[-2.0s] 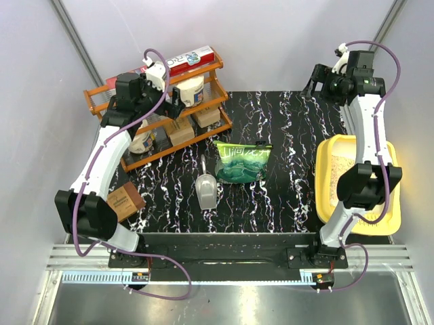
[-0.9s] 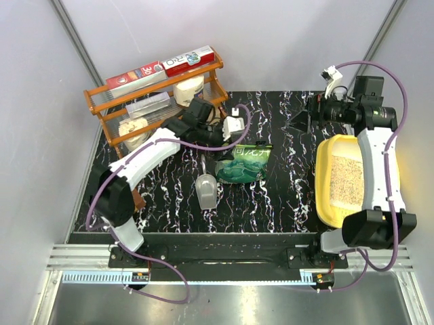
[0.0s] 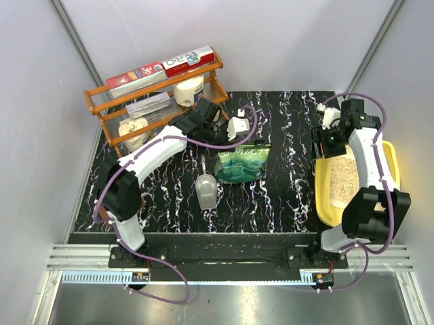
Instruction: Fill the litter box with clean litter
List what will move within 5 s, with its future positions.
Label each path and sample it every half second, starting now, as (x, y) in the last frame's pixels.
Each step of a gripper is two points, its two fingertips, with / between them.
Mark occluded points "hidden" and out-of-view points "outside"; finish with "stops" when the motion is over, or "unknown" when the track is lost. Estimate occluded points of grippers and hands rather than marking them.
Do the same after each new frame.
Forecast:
yellow litter box: (358, 185) (358, 185) (357, 185) (350, 181) (342, 176) (335, 173) stops
green litter bag: (242, 162) (241, 162) (241, 162) (241, 162) (241, 162) (241, 162) (236, 155) (233, 150) stops
black bag clip: (258, 144) (257, 143) (257, 143) (257, 143) (257, 143) (257, 143) (251, 136) (248, 131) stops
robot's left gripper: (234, 150)/(234, 150) (232, 144)/(233, 149) (231, 144)/(232, 149) (230, 144)/(232, 150) (230, 143)/(232, 152) (232, 149)/(232, 149) (228, 138)/(228, 138) (216, 121)/(225, 141) (196, 124)/(211, 140) stops
robot's right gripper: (312, 159)/(325, 157) (321, 154)/(337, 152) (316, 159)/(329, 159) (304, 153)/(315, 153) (296, 140)/(309, 138) (283, 119)/(290, 114) (276, 113)/(281, 106) (265, 131)/(268, 118) (253, 132)/(253, 118) (251, 131)/(250, 122) (249, 132)/(249, 124)

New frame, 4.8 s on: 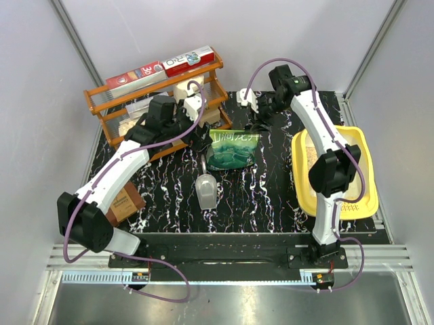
black bag clip: (248, 131) (248, 131) (248, 131) (248, 131) (248, 136) (250, 180) (248, 193) stops
robot's left gripper: (196, 125)/(212, 140) (197, 125)/(212, 140) (197, 126)/(212, 141) (199, 127)/(214, 142) (198, 127)/(213, 141) (186, 124)/(205, 131) (194, 132)/(210, 133) (202, 132)/(213, 125) (219, 119)/(220, 119) (219, 121)/(219, 121) (219, 123)/(219, 123)
robot's right gripper: (250, 132)/(250, 123) (249, 131)/(249, 126) (250, 130)/(249, 126) (251, 133)/(251, 129) (254, 142)/(254, 138) (253, 186)/(254, 184) (252, 176)/(260, 168) (254, 140)/(268, 129) (253, 138)/(267, 128) (243, 119)/(251, 106) (234, 128)/(238, 115)

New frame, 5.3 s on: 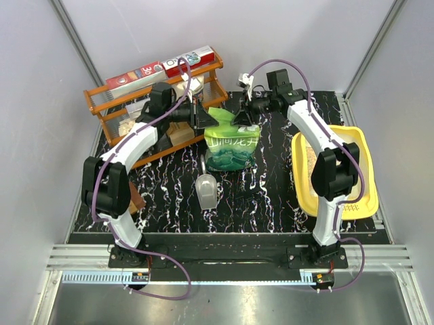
robot's left gripper: (218, 123)/(218, 123) (204, 108)/(211, 122) (218, 114)/(222, 131) (223, 126)/(223, 126) (222, 129)/(222, 129) (221, 130)/(221, 130) (221, 130)/(221, 130) (221, 130)/(221, 130) (216, 121)/(216, 121) (220, 122)/(220, 122) (222, 122)/(222, 122)
robot's right gripper: (231, 123)/(232, 120) (232, 114)/(232, 114) (229, 117)/(229, 117) (229, 121)/(233, 107) (240, 115)/(254, 105) (244, 130)/(257, 124) (248, 134)/(261, 133) (261, 130)/(267, 130) (255, 114)/(255, 114) (254, 117)/(259, 115) (249, 124)/(260, 118)

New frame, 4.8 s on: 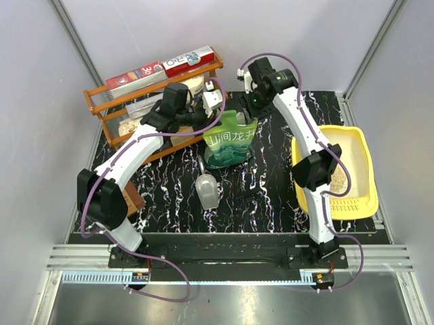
metal scoop: (206, 186) (206, 186) (206, 186) (206, 186) (206, 186) (203, 183) (199, 176) (197, 153) (210, 108) (221, 112) (219, 111)
robot's left gripper: (222, 123)/(222, 123) (223, 122)/(223, 122) (197, 105)/(212, 125) (183, 160)/(197, 165) (188, 177)/(200, 180) (196, 192)/(202, 192) (196, 186)/(196, 186) (192, 153)/(192, 153) (207, 101)/(207, 101) (216, 103)/(216, 103) (214, 103)/(214, 103)
robot's right gripper: (247, 124)/(258, 119) (261, 120)/(274, 114) (258, 99)/(276, 89) (250, 95)/(269, 85) (250, 95)/(269, 85) (251, 105)/(269, 96) (254, 103)/(274, 93) (237, 94)/(250, 84) (234, 91)/(244, 86) (230, 85)/(240, 82) (227, 89)/(229, 89)

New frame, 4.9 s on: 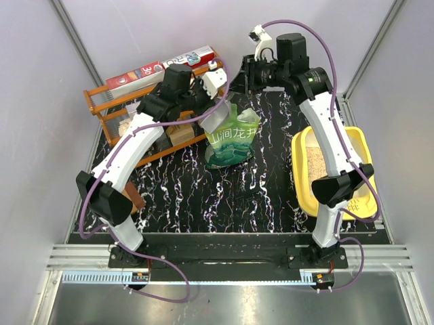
metal scoop: (219, 111) (218, 112) (218, 111) (219, 115) (219, 116) (218, 116) (231, 100) (254, 82) (261, 88) (262, 99) (260, 107)
robot's left gripper: (215, 103)/(215, 103) (213, 99)/(219, 107) (215, 105)/(215, 106) (216, 111)/(216, 111) (215, 108)/(215, 108) (215, 109)/(215, 109) (211, 102)/(220, 114) (207, 102)/(217, 118) (216, 104)/(222, 115) (221, 115)/(221, 115) (223, 117)/(223, 117)
robot's right gripper: (227, 89)/(231, 88) (227, 91)/(229, 90) (227, 89)/(229, 88) (228, 99)/(234, 94) (228, 102)/(234, 98) (228, 102)/(232, 100) (235, 93)/(238, 91) (266, 71)/(270, 69) (271, 78)/(275, 76) (271, 89)/(274, 86) (265, 101)/(268, 97)

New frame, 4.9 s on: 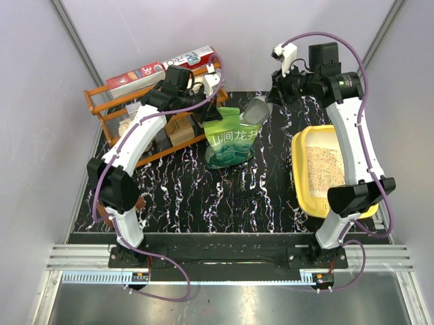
metal scoop: (260, 107) (260, 109) (252, 129) (247, 132) (242, 136) (239, 137) (238, 136) (245, 133) (255, 127) (264, 122) (268, 120)
robot's left gripper: (222, 117)/(222, 117) (223, 120)/(223, 120) (228, 127)/(228, 127) (227, 127)/(227, 127) (229, 127)/(229, 127) (229, 127)/(229, 127) (228, 126)/(228, 126) (223, 125)/(223, 125) stops
robot's right gripper: (267, 99)/(270, 96) (266, 100)/(269, 97) (257, 119)/(261, 117) (252, 122)/(256, 121) (252, 124)/(257, 123) (247, 131)/(251, 130) (244, 129)/(248, 129) (260, 116)/(262, 118) (269, 115)/(271, 118) (277, 112)/(279, 114) (282, 111)/(285, 113)

